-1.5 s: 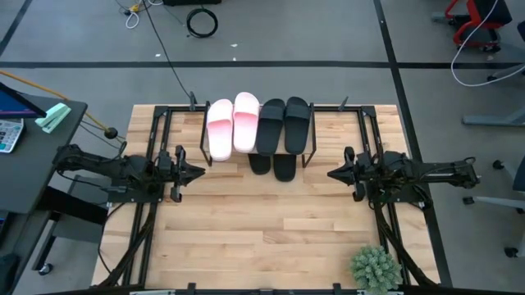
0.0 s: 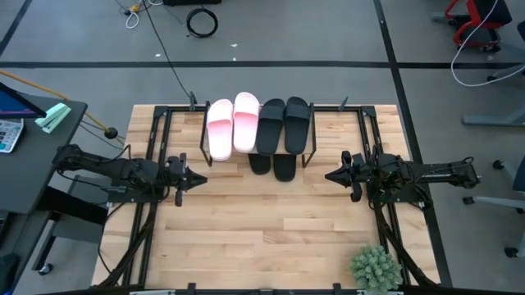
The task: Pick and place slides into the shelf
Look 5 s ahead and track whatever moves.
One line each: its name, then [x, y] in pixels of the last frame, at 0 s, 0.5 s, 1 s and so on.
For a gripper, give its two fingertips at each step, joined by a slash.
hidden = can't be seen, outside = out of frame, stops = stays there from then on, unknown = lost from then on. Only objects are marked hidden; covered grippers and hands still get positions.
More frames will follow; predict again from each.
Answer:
robot's left gripper: [208, 179]/[207, 181] [208, 179]/[208, 180] [206, 183]/[206, 185] [207, 182]/[207, 184] [204, 194]/[204, 195] [206, 196]/[205, 197] [202, 192]/[201, 194] [199, 183]/[198, 184] stops

